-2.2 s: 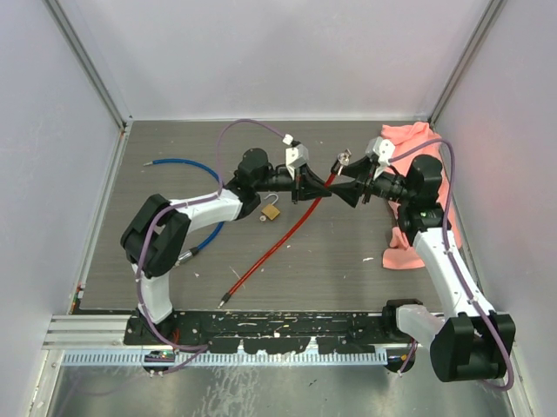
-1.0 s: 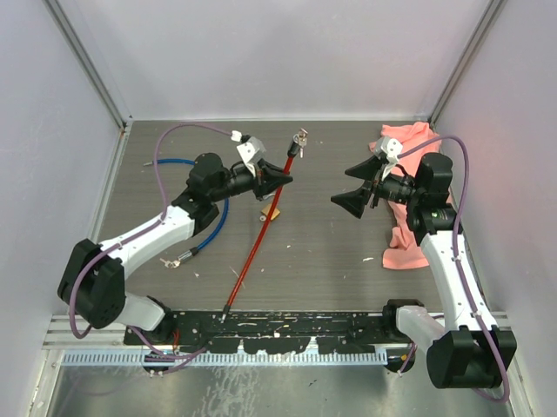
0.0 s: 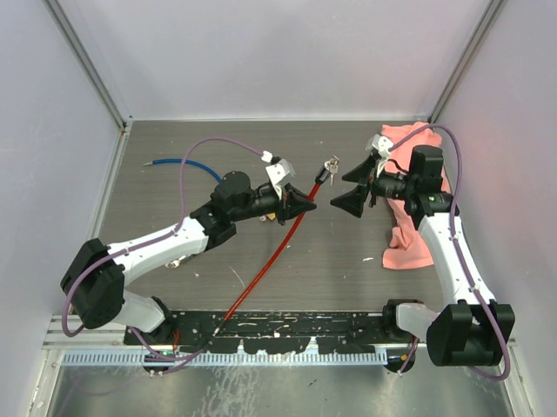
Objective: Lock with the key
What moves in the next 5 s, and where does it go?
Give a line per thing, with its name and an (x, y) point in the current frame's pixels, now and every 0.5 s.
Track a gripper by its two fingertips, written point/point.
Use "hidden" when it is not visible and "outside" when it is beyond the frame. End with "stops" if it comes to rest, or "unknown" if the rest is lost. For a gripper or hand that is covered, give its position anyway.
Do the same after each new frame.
red cable lock: (284, 243) (286, 250) (269, 252) (272, 250) (274, 253) (274, 258) (274, 258) (275, 256) (276, 259) (275, 255) (264, 232)
robot's left gripper: (314, 201)/(315, 203) (318, 206)/(319, 207) (303, 203)/(305, 205) (303, 200)/(305, 202) (305, 204)/(306, 206) (299, 208)/(300, 209) (306, 210)/(308, 211) (304, 209)/(305, 211) (306, 212)/(307, 213) (305, 206)/(306, 207) (280, 179)/(282, 181)
robot's right gripper: (332, 200)/(342, 178) (332, 204)/(341, 182) (333, 204)/(344, 179) (333, 209)/(342, 182) (332, 203)/(342, 180) (332, 208)/(343, 186) (332, 209)/(344, 186) (333, 210)/(345, 186) (332, 211)/(343, 187) (333, 212)/(345, 187) (333, 194)/(343, 164)

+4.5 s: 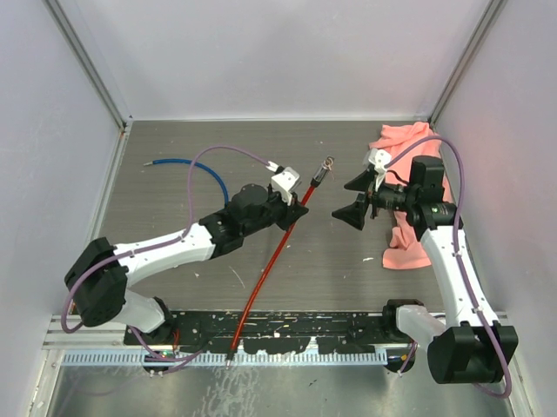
red cable lock: (275, 255) (263, 230) (266, 195) (265, 199) (261, 203) (262, 200) (263, 198) (265, 196) (270, 191) (264, 196) (256, 192)
robot's left gripper: (304, 205)/(305, 207) (280, 178)/(282, 179) (268, 147)/(270, 147) (266, 153)/(269, 154) (261, 156)/(263, 157) (260, 158)/(262, 158) (258, 157)/(260, 157) (261, 151)/(263, 151) (265, 144)/(267, 144) (254, 141)/(256, 142) (252, 151)/(254, 152)
robot's right gripper: (333, 212)/(345, 186) (333, 193)/(343, 163) (320, 202)/(326, 171) (321, 212)/(327, 181) (323, 214)/(328, 183) (323, 218)/(328, 187) (320, 221)/(322, 187) (277, 236)/(279, 211) (271, 226)/(272, 221) (278, 213)/(279, 211) (282, 219)/(285, 205)

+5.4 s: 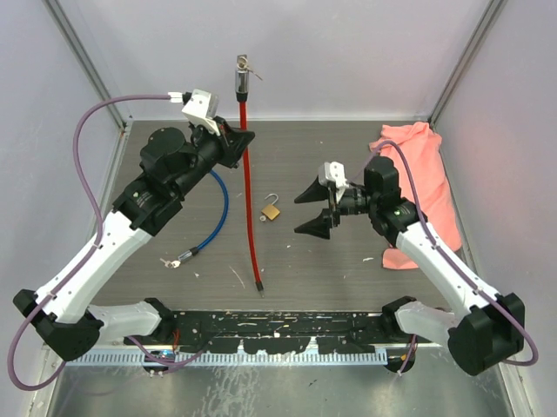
red cable lock: (247, 171) (252, 186) (247, 194) (232, 202) (225, 204) (241, 185) (251, 154) (259, 156) (269, 154) (265, 167) (262, 155)
robot's left gripper: (250, 131)/(252, 131) (256, 141)/(258, 141) (252, 145)/(254, 146) (252, 163)/(253, 165) (251, 174)/(252, 176) (262, 157)/(263, 159) (260, 117)/(260, 119) (270, 123)/(270, 125) (265, 132)/(265, 144) (252, 126)/(259, 137) (238, 116)/(244, 121)
robot's right gripper: (295, 228)/(295, 201) (304, 248)/(297, 217) (294, 252)/(284, 220) (301, 191)/(303, 160) (300, 197)/(299, 174) (275, 219)/(273, 193) (251, 233)/(250, 207) (241, 223)/(242, 203) (258, 211)/(258, 208) (256, 216)/(256, 213) (265, 209)/(266, 206)

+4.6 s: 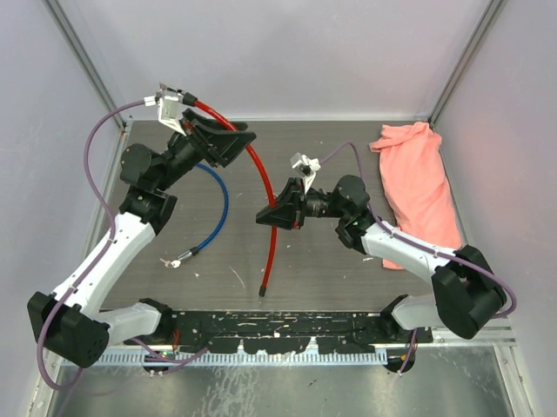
red cable lock: (263, 172) (261, 149) (260, 152) (242, 146) (240, 135) (257, 129) (274, 123) (289, 119) (295, 115) (281, 119) (289, 135)
robot's left gripper: (247, 124)/(254, 131) (239, 116)/(244, 119) (247, 117)/(248, 119) (236, 99)/(239, 102) (238, 96)/(242, 97) (252, 80)/(256, 81) (266, 62)/(270, 63) (279, 57)/(283, 57) (287, 78)/(291, 79) (267, 77)/(271, 77) (289, 107)/(292, 109)
robot's right gripper: (256, 219)/(256, 216) (273, 201)/(274, 197) (275, 208)/(275, 204) (279, 215)/(279, 196) (287, 208)/(287, 186) (278, 191)/(280, 198) (277, 183)/(278, 197) (279, 176)/(281, 192) (285, 164)/(287, 178) (301, 153)/(295, 172) (315, 157)/(321, 144)

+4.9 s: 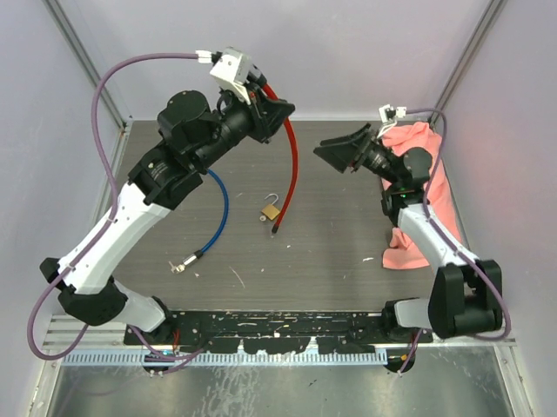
red cable lock: (290, 132) (285, 161) (301, 153) (327, 131) (317, 123) (313, 134) (308, 138) (292, 121) (273, 94) (297, 92) (295, 89)
robot's left gripper: (288, 103)/(292, 104) (295, 138)/(296, 141) (314, 150)/(312, 152) (282, 147)/(291, 176) (287, 152)/(305, 173) (314, 118)/(328, 134) (328, 124)/(331, 127) (292, 82)/(295, 85) (296, 65)/(298, 69) (318, 65)/(319, 68) (314, 52)/(315, 56)
robot's right gripper: (314, 149)/(320, 143) (312, 186)/(310, 154) (277, 193)/(274, 184) (301, 165)/(300, 161) (303, 160)/(304, 156) (301, 171)/(302, 166) (300, 176)/(301, 170) (316, 190)/(317, 152) (321, 205)/(313, 166) (305, 223)/(298, 189) (288, 213)/(286, 191)

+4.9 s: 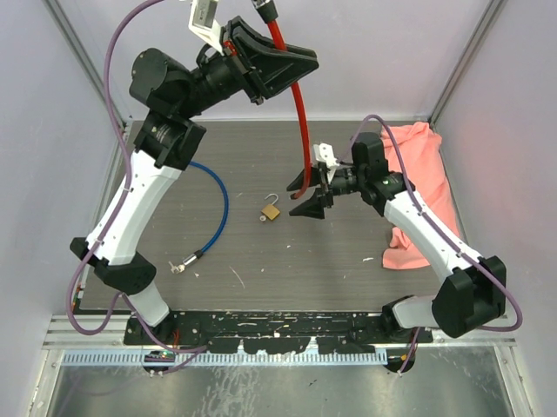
red cable lock: (295, 89) (293, 93) (288, 99) (286, 115) (285, 186) (285, 206) (279, 190) (281, 176) (278, 168) stops
robot's left gripper: (314, 53)/(315, 56) (308, 52)/(310, 56) (299, 46)/(301, 50) (286, 56)/(290, 60) (284, 160)/(286, 164) (273, 187)/(273, 191) (266, 181)/(267, 184) (262, 156)/(266, 158) (268, 170)/(271, 173) (269, 185)/(272, 188) (284, 196)/(286, 199)
robot's right gripper: (289, 212)/(287, 190) (284, 212)/(285, 196) (284, 212)/(285, 201) (282, 210)/(282, 209) (285, 219)/(285, 223) (289, 219)/(290, 223) (291, 202)/(291, 206) (292, 182)/(291, 185) (295, 176)/(294, 179) (298, 166)/(297, 169) (294, 160)/(294, 163)

